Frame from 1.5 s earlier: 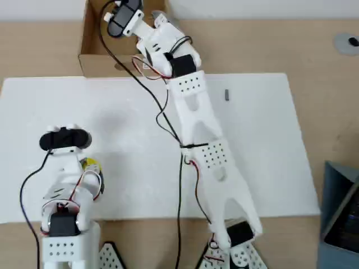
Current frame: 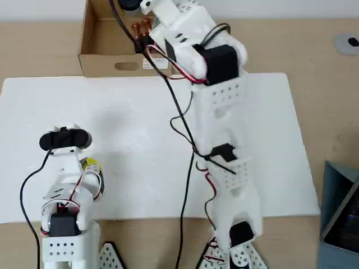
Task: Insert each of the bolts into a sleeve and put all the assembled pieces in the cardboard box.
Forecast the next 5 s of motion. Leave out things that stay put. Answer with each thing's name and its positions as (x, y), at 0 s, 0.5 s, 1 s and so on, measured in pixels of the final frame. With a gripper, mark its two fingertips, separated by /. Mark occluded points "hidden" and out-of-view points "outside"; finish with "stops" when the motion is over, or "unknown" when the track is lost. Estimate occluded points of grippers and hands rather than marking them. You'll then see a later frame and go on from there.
right gripper: (168, 17)/(155, 25) (204, 39)/(189, 46) (240, 62)/(223, 67) (268, 85)/(249, 89) (259, 111)/(243, 115) (250, 136)/(236, 141) (241, 150)/(229, 154) (232, 154)/(221, 159) stops

